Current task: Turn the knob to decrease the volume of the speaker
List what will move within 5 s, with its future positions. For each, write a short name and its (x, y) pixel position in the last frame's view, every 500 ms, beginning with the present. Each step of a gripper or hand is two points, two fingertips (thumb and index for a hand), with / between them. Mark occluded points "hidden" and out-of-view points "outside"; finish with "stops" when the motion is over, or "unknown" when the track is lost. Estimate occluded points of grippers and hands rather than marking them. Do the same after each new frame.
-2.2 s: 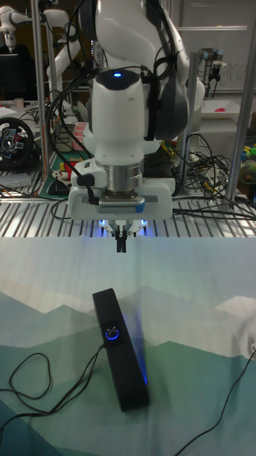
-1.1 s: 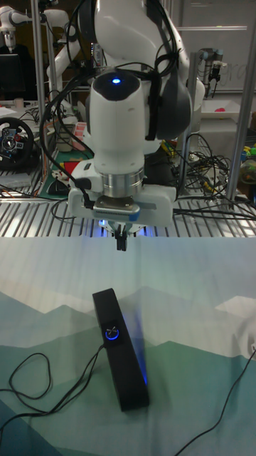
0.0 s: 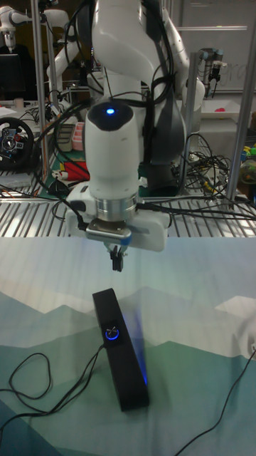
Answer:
robot gripper: (115, 270)/(120, 271) (113, 278)/(118, 279) (111, 287)/(115, 289) (111, 289)/(114, 291) (111, 290)/(115, 292) (111, 291)/(114, 293) (109, 296)/(112, 298) (107, 302)/(110, 304) (106, 306)/(109, 309) (107, 311)/(110, 314) (108, 316)/(110, 319)

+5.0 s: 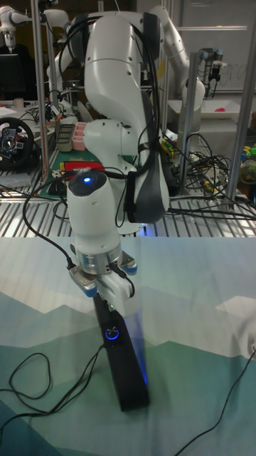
black soundbar speaker: (120, 351) (120, 351) (120, 351) (122, 350) (124, 350) (125, 349) (125, 346) (125, 343) (125, 340) (126, 337) (126, 334)
robot gripper: (108, 316)/(110, 319) (107, 316)/(113, 328) (106, 315)/(115, 337) (106, 315)/(116, 339) (106, 315)/(116, 339) (106, 315)/(116, 339) (106, 316)/(116, 340) (106, 316)/(116, 341) (106, 317)/(116, 342) stops
human hand: outside outside (181, 373)/(154, 400) (170, 372)/(144, 398) (157, 370)/(131, 397) (153, 366)/(128, 394) (157, 359)/(134, 388) (162, 352)/(139, 382) (166, 345)/(144, 375) (170, 337)/(149, 369) (175, 330)/(154, 363)

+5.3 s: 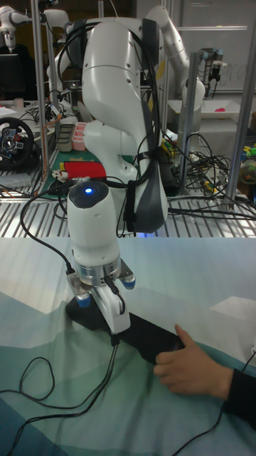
robot gripper: (107, 319)/(115, 344) (109, 314)/(122, 337) (110, 311)/(127, 332) (109, 313)/(132, 331) (109, 314)/(129, 333) (110, 314)/(125, 335) (111, 314)/(122, 337) (112, 314)/(121, 338) (112, 314)/(120, 339) (112, 316)/(119, 340) (112, 318)/(120, 342)
human hand: (177, 326)/(157, 359) (182, 342)/(145, 371) (186, 353)/(141, 379) (191, 357)/(160, 383) outside outside outside outside outside outside outside

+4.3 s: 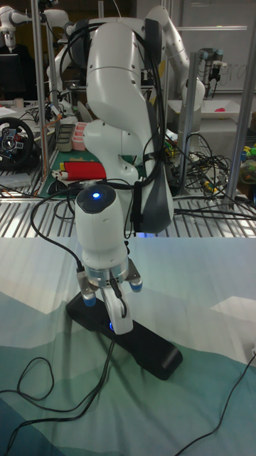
robot gripper: (112, 315)/(119, 339) (112, 317)/(120, 342) (113, 319)/(119, 341) (113, 320)/(119, 339) (114, 321)/(119, 337) (114, 322)/(119, 335) (115, 323)/(118, 333) (115, 324)/(119, 332) (114, 324)/(119, 331) stops

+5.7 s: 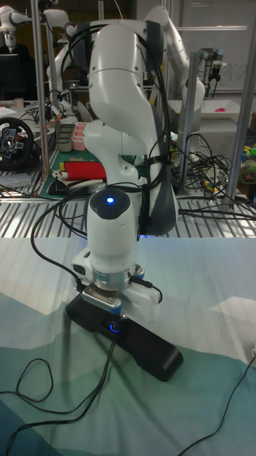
robot gripper: (110, 324)/(121, 329) (109, 325)/(121, 329) (109, 325)/(122, 328) (108, 325)/(122, 327) (108, 326)/(122, 326) (108, 326)/(122, 325) (109, 326)/(122, 324) (109, 326)/(123, 324) (108, 326)/(125, 324) (101, 327)/(132, 324) (97, 328)/(136, 324)

